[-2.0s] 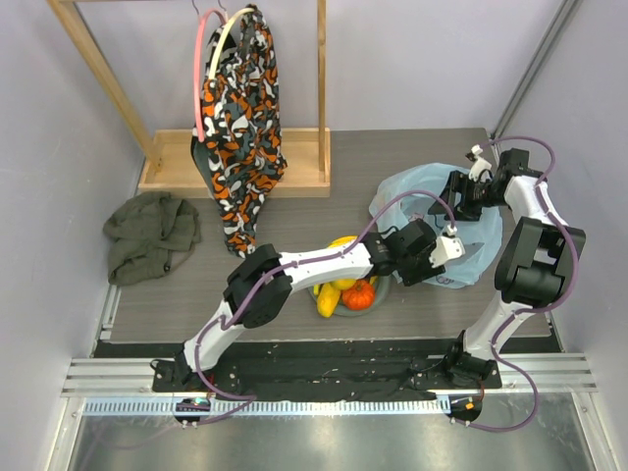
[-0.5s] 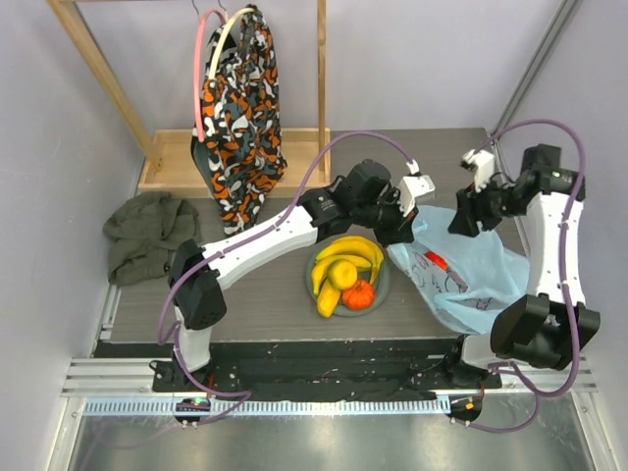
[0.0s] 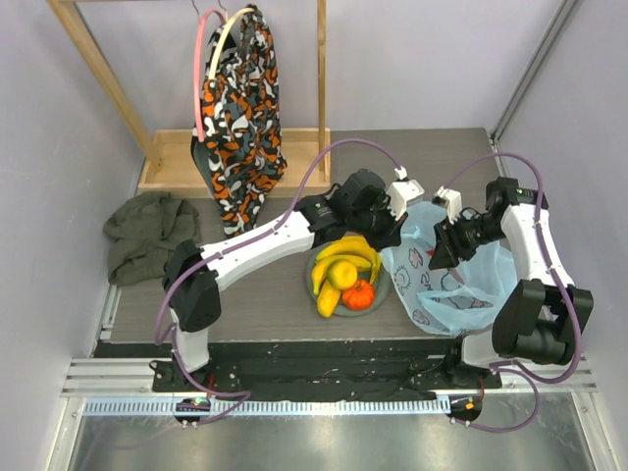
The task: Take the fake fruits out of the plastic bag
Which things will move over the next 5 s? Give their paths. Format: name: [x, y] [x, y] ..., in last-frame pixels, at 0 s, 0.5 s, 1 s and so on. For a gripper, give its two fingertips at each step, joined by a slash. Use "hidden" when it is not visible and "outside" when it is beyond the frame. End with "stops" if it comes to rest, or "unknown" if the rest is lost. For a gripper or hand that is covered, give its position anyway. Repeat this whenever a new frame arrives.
red fake apple: [437, 261] [438, 260] [436, 260] [438, 259] [441, 258] [440, 268] [441, 274] [445, 284] stops
robot's left gripper: [400, 242]/[400, 243] [399, 243]/[399, 244] [399, 244]/[399, 244] [400, 243]/[400, 243] [399, 243]/[400, 244] [401, 243]/[401, 244] [401, 243]/[401, 244] [406, 244]/[406, 244] [414, 238]/[414, 238] stops
robot's right gripper: [429, 266]/[436, 259] [420, 241]/[432, 238] [415, 239]/[425, 239] [410, 242]/[419, 242] [426, 237]/[447, 239] [426, 261]/[450, 263] [427, 266]/[452, 268] [429, 276]/[450, 274] [450, 240]/[464, 236] [433, 271]/[445, 266] [434, 279]/[449, 271]

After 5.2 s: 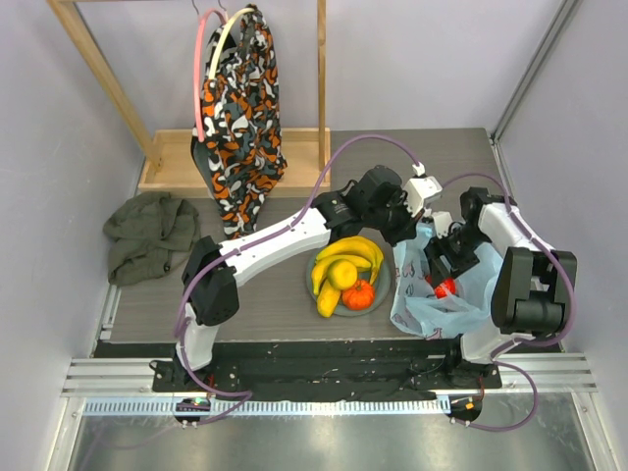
light blue plastic bag: [446, 280] [445, 277] [446, 237] [433, 209] [422, 206] stops
red fake apple: [442, 286] [444, 278] [460, 216] [434, 209] [387, 249] [374, 265] [370, 267] stops
robot's left gripper: [416, 236]/[416, 236] [416, 235]/[416, 236] [412, 189]/[412, 189] [366, 145]/[393, 167] [333, 128]/[363, 151] [325, 148]/[353, 171] [325, 148]/[352, 171] [328, 150]/[354, 174] [332, 153]/[357, 177] [333, 154]/[358, 178] [333, 145]/[359, 169]
robot's right gripper: [434, 285]/[451, 277] [438, 274]/[454, 268] [464, 200]/[482, 196] [441, 207]/[455, 195] [387, 259]/[391, 244] [374, 266]/[378, 253] [369, 269]/[374, 257] [366, 271]/[375, 253] [365, 267]/[375, 248] [360, 267]/[370, 251] [362, 251]/[374, 233]

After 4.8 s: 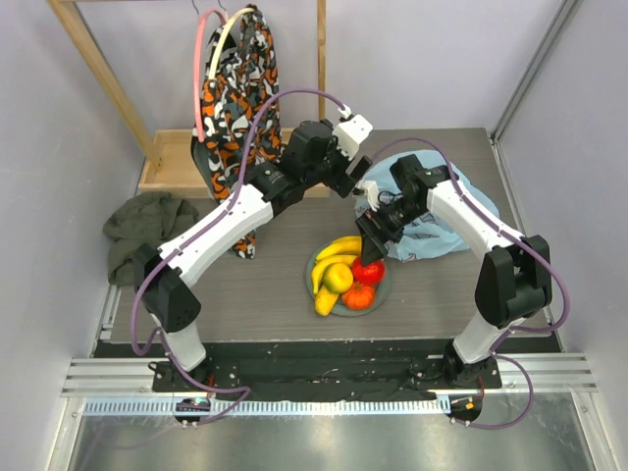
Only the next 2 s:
light blue plastic bag: [427, 206] [425, 206] [419, 201] [436, 150] [444, 144]
robot's left gripper: [334, 153]/[359, 177] [333, 146]/[359, 170] [305, 160]/[329, 189] [276, 203]/[297, 238] [148, 147]/[195, 159]
robot's right gripper: [361, 263]/[372, 247] [382, 238]/[397, 223] [413, 274]/[425, 261] [424, 185]/[447, 177] [418, 193]/[453, 188]

